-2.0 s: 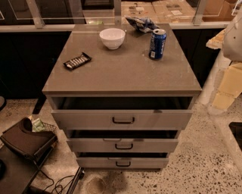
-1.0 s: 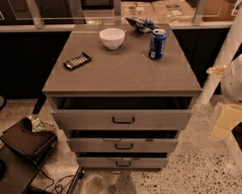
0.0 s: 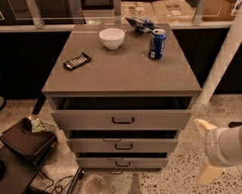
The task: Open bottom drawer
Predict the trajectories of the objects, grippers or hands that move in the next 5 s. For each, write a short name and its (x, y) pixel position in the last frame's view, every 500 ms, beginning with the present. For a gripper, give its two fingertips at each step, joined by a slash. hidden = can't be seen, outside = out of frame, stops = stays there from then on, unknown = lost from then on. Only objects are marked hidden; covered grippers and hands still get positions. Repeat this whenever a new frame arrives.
robot gripper with yellow fingers: (195, 120)/(198, 181) (191, 127)/(192, 187) (189, 127)/(190, 186) (187, 131)/(188, 189) (182, 142)/(184, 192) (180, 150)/(183, 192) (178, 152)/(181, 192) (170, 154)/(174, 192) (161, 156)/(166, 192) (152, 163)/(158, 192) (143, 170)/(149, 192)

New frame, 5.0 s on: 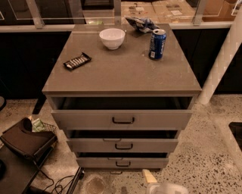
robot gripper with yellow fingers: (143, 170)/(149, 192) (144, 168)/(149, 192) (138, 166)/(143, 192) (130, 164)/(135, 192) (126, 163)/(131, 192) (123, 163)/(130, 192) (121, 163)/(127, 192) stops

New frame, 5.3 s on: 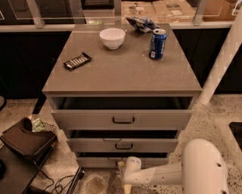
gray drawer with black handle: (123, 160) (123, 160) (123, 160) (123, 160) (123, 160) (123, 164) (123, 165) (123, 166) (123, 166) stops
robot gripper with yellow fingers: (119, 162)/(127, 192) (120, 163)/(127, 192) (120, 163)/(127, 192) (121, 163)/(126, 185) (121, 164)/(123, 170) (121, 169)/(123, 174) (121, 170)/(123, 175) (122, 172)/(124, 176) (123, 174)/(124, 178) (123, 175)/(124, 180) (122, 177)/(124, 181)

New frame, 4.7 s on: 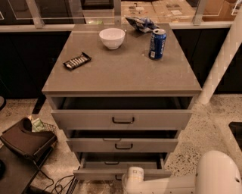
gray drawer with black handle: (123, 167) (123, 168) (123, 169) (123, 170) (123, 171) (123, 173) (123, 175) stops
robot gripper with yellow fingers: (123, 176)/(124, 180) (122, 178)/(124, 182) (122, 180)/(124, 185) (122, 183)/(124, 187) (122, 185)/(124, 189) (122, 189)/(124, 192) (123, 192)/(124, 192) (123, 192)/(124, 192) (122, 192)/(123, 192) (125, 186)/(127, 189) (131, 179)/(133, 182)

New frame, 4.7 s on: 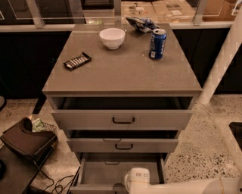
gray drawer with black handle: (123, 175) (123, 175) (123, 175) (123, 175) (123, 175) (123, 177) (123, 178) (123, 179) (123, 180) stops
robot gripper with yellow fingers: (126, 184)/(128, 188) (133, 176)/(135, 180) (139, 175)/(140, 179) (143, 179)/(145, 182) (147, 182)/(149, 185) (148, 186)/(150, 188) (149, 189)/(150, 191) (149, 191)/(151, 192) (150, 192)/(151, 192) stops

